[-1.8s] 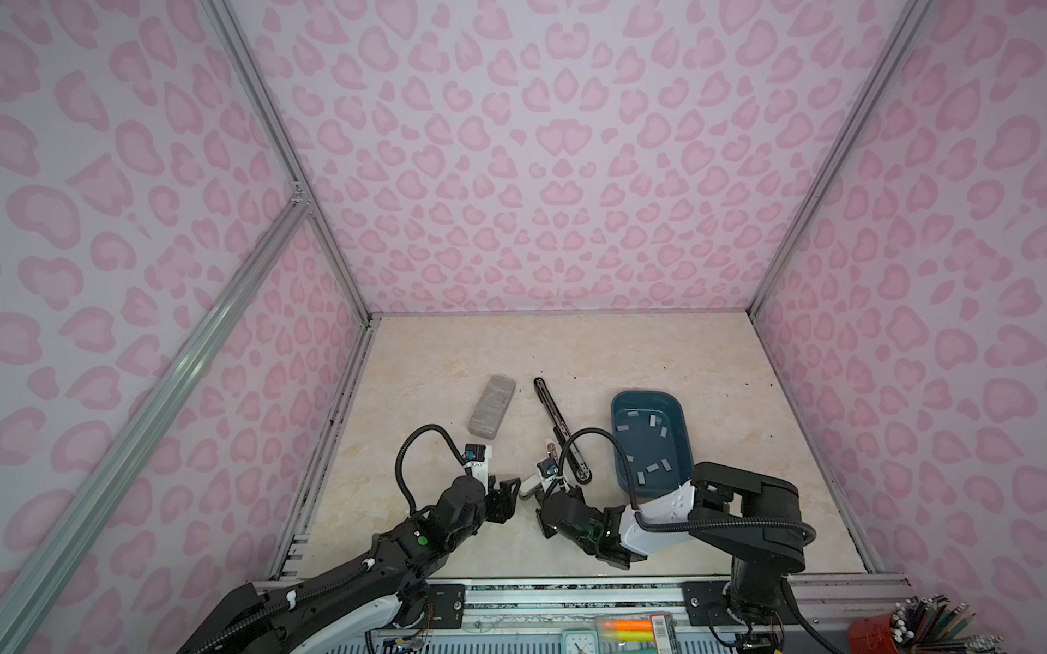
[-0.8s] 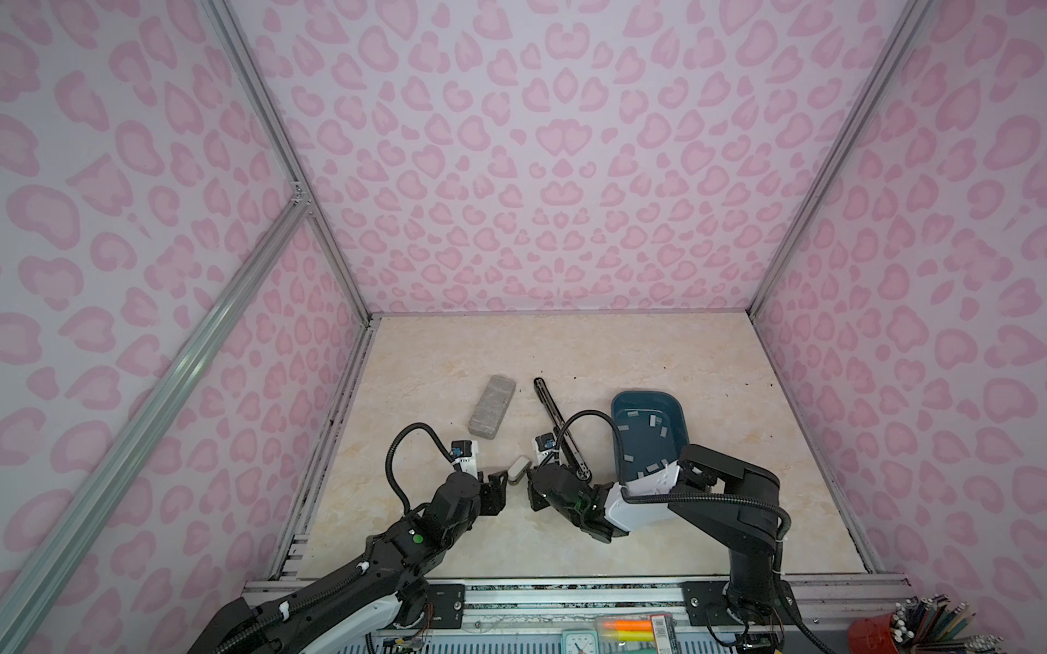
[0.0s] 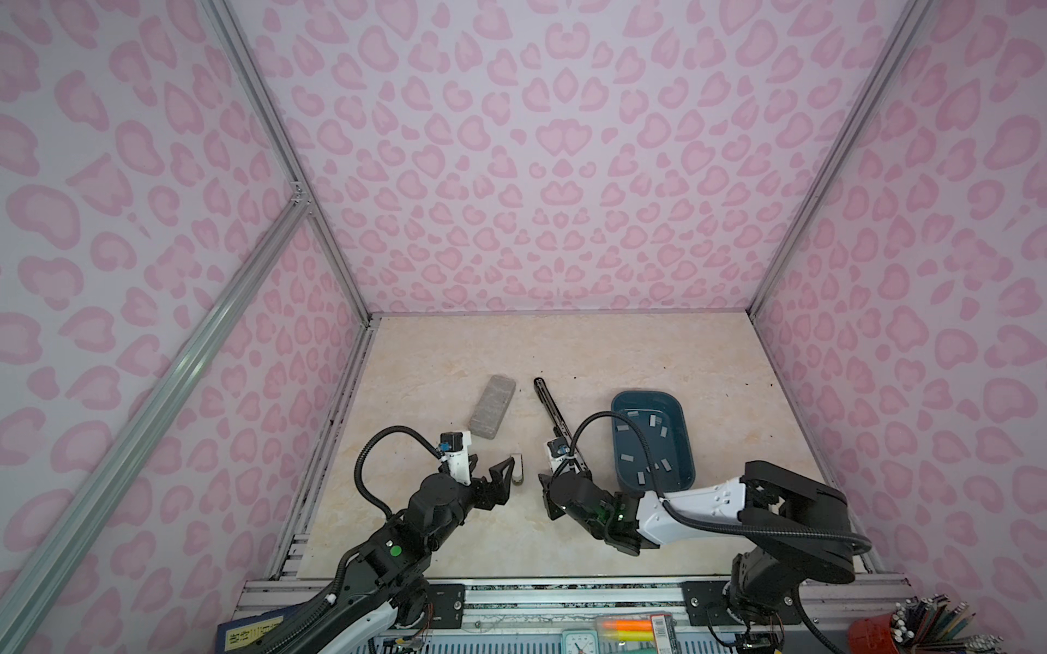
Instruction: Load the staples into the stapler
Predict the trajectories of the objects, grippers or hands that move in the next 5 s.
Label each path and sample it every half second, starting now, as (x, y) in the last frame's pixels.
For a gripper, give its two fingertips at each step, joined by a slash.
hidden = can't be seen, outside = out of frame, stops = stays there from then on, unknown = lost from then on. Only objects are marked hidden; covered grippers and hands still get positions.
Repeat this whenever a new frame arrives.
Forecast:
robot's left gripper: (477, 456)/(513, 460) (473, 457)/(506, 464) (479, 460)/(514, 466) (480, 458)/(515, 463) (478, 456)/(514, 459) (489, 448)/(519, 449) (497, 447)/(522, 449) (504, 443)/(527, 446) (523, 441)/(542, 446) (533, 456)/(549, 464) (536, 461)/(550, 468)
robot's right gripper: (541, 475)/(553, 470) (579, 480)/(602, 470) (560, 486)/(579, 475) (553, 487)/(571, 477) (555, 482)/(567, 475) (555, 488)/(564, 482) (550, 490)/(558, 484) stops

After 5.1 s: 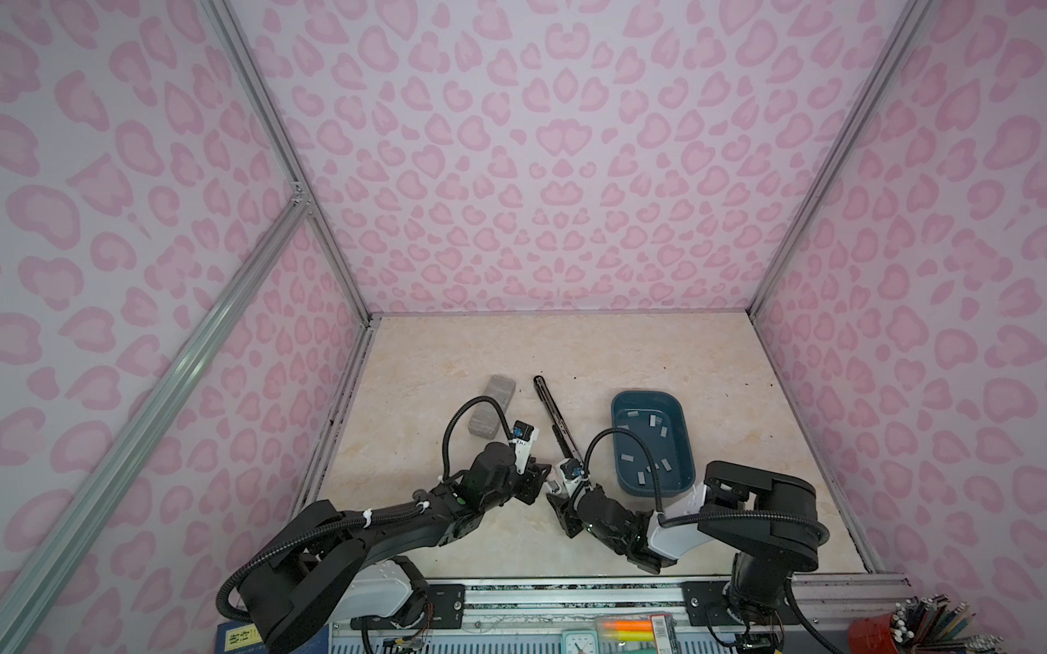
robot's left gripper: (536, 461)/(551, 469) (536, 466)/(551, 474) (538, 469)/(552, 477) (538, 472)/(550, 479) (537, 473)/(549, 480) (539, 476)/(552, 483) (530, 454)/(548, 464) (510, 444)/(534, 452) (499, 446)/(526, 454) (494, 438)/(520, 441) (517, 429)/(542, 426)
robot's right gripper: (548, 496)/(564, 484) (553, 482)/(566, 473) (552, 476)/(561, 470) (551, 479)/(558, 474) (551, 480)/(558, 476) (553, 479)/(559, 475) (560, 471)/(573, 463) (579, 473)/(598, 463) (575, 472)/(594, 463) (569, 466)/(580, 461) (572, 464)/(576, 462)

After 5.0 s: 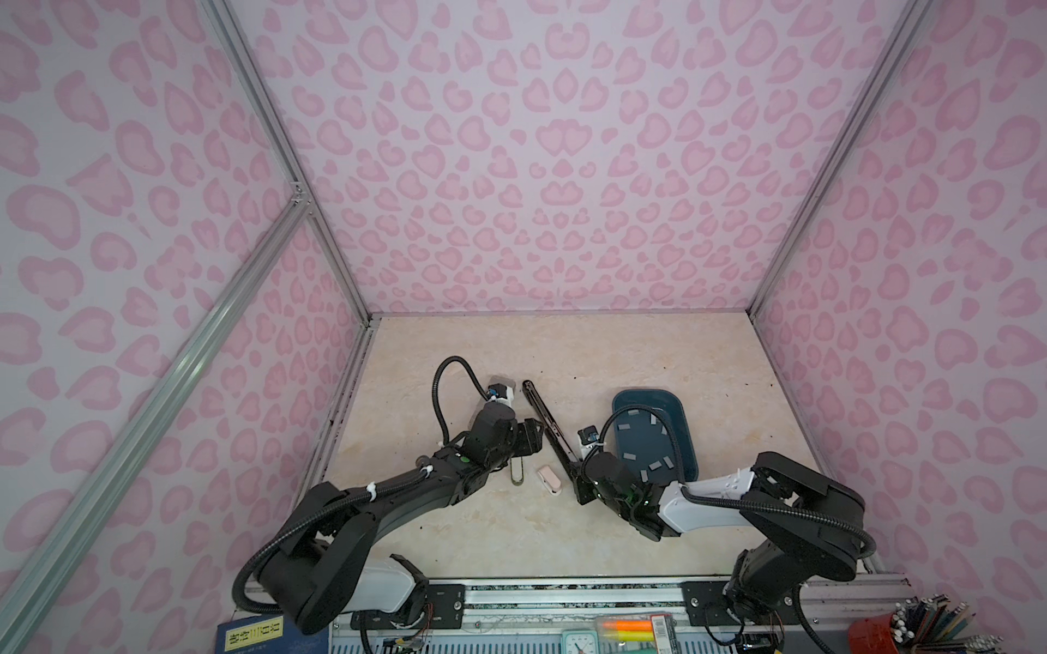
large black stapler: (553, 433) (556, 433) (556, 434) (555, 435) (558, 440) (564, 447) (564, 450) (564, 451) (567, 455) stops
robot's left gripper: (518, 429)/(544, 426) (535, 430)/(559, 423) (545, 412)/(562, 401) (543, 405)/(557, 398) (550, 422)/(566, 421) (549, 433)/(566, 436) (554, 442)/(573, 451) (539, 428)/(568, 440) (556, 409)/(580, 426) (566, 432)/(583, 454) (561, 435)/(581, 461)

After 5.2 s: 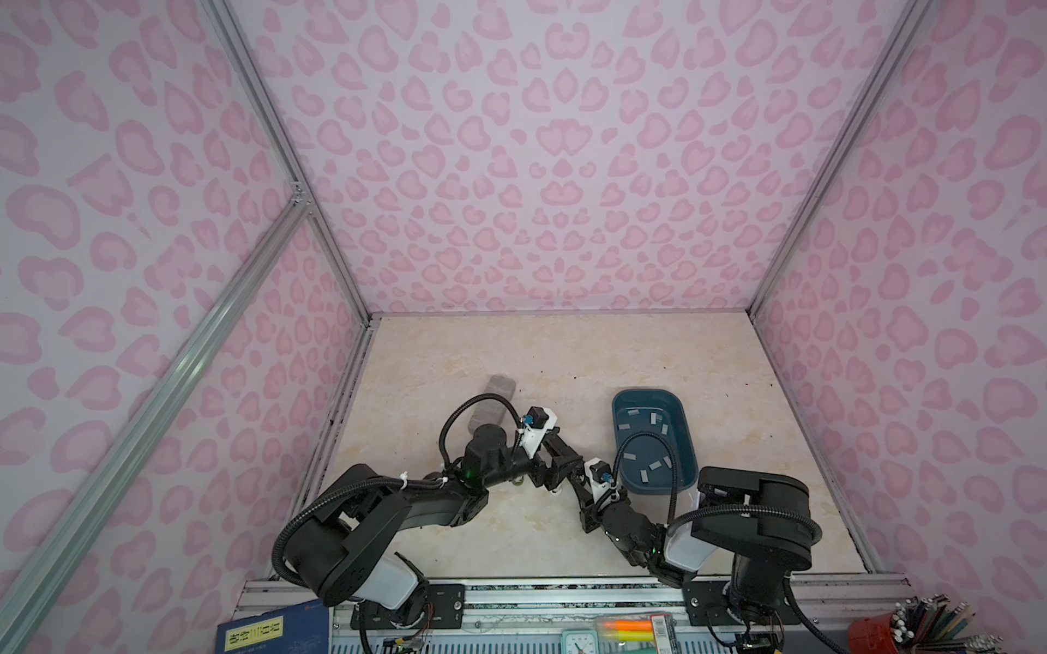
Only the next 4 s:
robot's left gripper: (561, 432)/(582, 460) (546, 425)/(570, 442) (546, 429)/(569, 443) (551, 439)/(571, 451) (553, 443)/(572, 455) (527, 399)/(559, 413) (428, 387)/(477, 383) (355, 439)/(396, 417) (387, 405)/(428, 396)
robot's right gripper: (573, 481)/(585, 476) (571, 463)/(585, 457) (573, 457)/(583, 453) (572, 461)/(580, 458) (575, 462)/(581, 460) (574, 425)/(610, 421) (649, 360)/(688, 364) (742, 404)/(777, 420) (704, 404)/(743, 413)

